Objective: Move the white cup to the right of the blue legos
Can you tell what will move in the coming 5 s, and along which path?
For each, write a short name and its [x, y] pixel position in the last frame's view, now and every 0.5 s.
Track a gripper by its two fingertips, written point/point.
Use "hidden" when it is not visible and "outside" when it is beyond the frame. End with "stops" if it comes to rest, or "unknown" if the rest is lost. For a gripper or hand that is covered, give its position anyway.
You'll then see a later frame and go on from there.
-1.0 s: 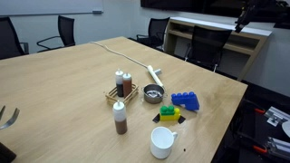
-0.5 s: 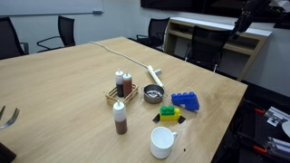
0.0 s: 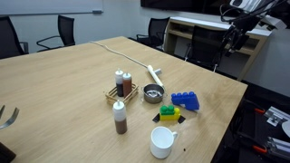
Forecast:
black robot gripper: [221, 48]/[227, 55] [218, 52]/[225, 60] [209, 65]/[217, 74] [201, 73]/[210, 86] [200, 75]/[209, 89] [193, 86]/[205, 104] [175, 106]/[189, 128] [164, 113]/[180, 134] [164, 120]/[182, 140] [166, 126]/[183, 144] [171, 134]/[175, 142]

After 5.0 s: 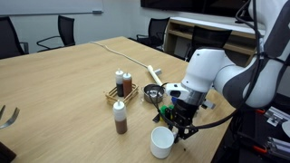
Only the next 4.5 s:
white cup: [162, 143] [161, 140] [156, 126] [151, 82] [172, 55] [188, 63] [183, 76] [181, 79] stops
black robot gripper: [171, 134]/[175, 142] [171, 133]/[173, 137] [165, 121]/[167, 125] [161, 82]/[162, 85] [180, 58]/[181, 60] [195, 66]/[195, 68] [191, 76]/[192, 79] [188, 78]/[189, 82] stops

